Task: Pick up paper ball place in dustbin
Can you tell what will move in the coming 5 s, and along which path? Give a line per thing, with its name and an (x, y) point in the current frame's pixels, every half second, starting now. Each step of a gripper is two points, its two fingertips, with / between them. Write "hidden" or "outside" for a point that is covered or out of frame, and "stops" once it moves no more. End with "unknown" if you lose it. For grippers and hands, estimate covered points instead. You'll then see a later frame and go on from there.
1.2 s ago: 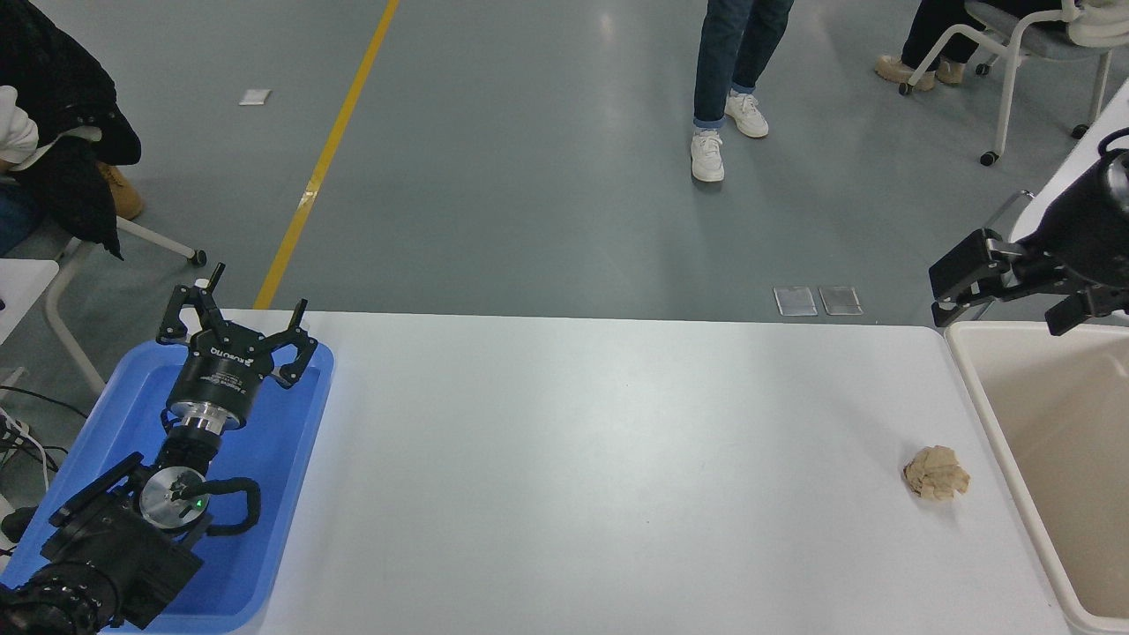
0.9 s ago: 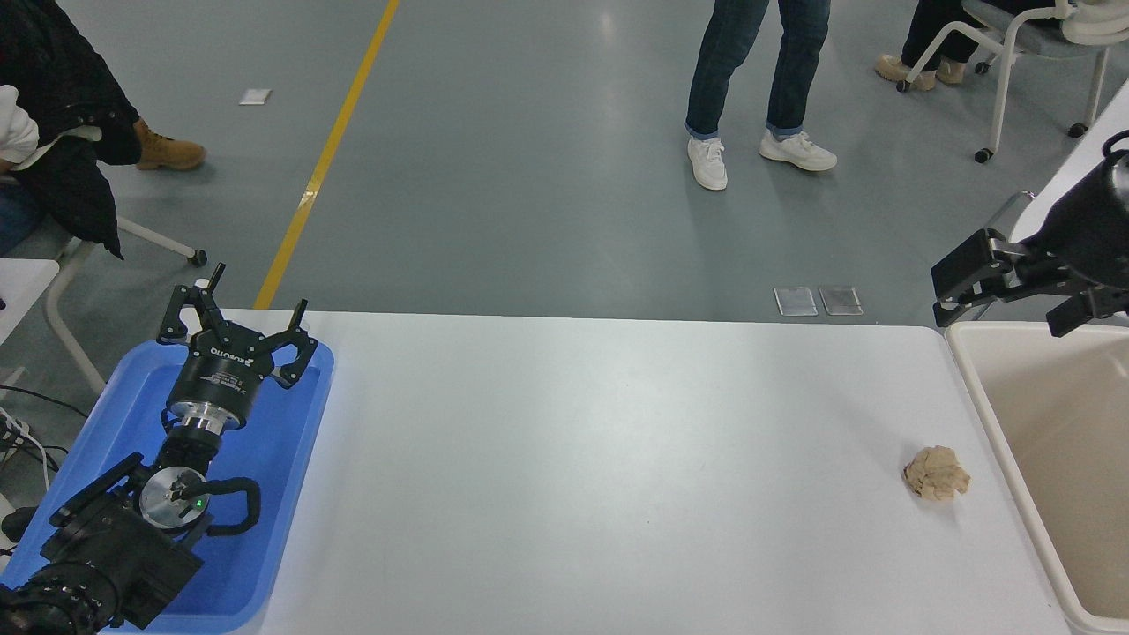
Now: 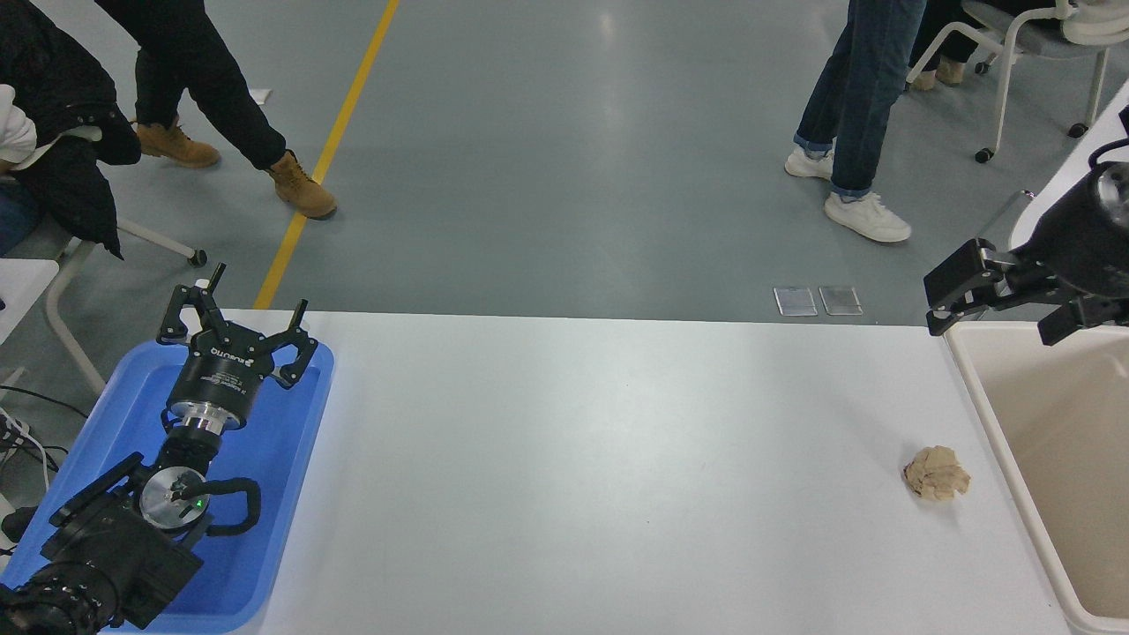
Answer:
crumpled brown paper ball: (937, 473) (937, 473) (937, 473) (937, 473) (937, 473) (937, 473) (937, 473) (950, 474) (977, 459) (1007, 350) (1044, 265)
robot's right gripper: (937, 331)/(1042, 340) (942, 334)/(1046, 346) (966, 300)/(1072, 315) (989, 347)/(1096, 361) (972, 371)/(1062, 384) (940, 427)/(1019, 447) (922, 459)/(997, 483) (949, 489)/(949, 489) (974, 459)/(974, 459) (998, 370)/(998, 370) (1034, 272)/(1034, 272)

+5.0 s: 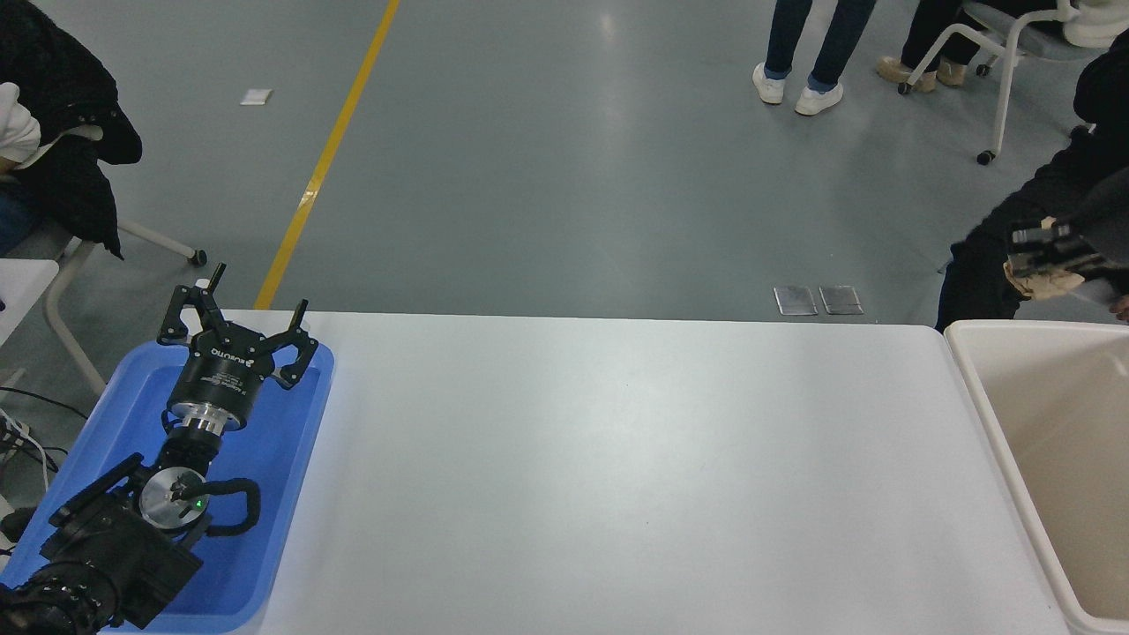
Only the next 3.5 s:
crumpled brown paper ball: (1044, 263) (1087, 243) hidden hidden hidden hidden hidden hidden
robot's right gripper: (1035, 271)/(1035, 271) (1067, 247)/(1067, 247) outside outside (1118, 437)/outside (1099, 436)/outside (1073, 372)/(1110, 437) (994, 211)/(960, 275)

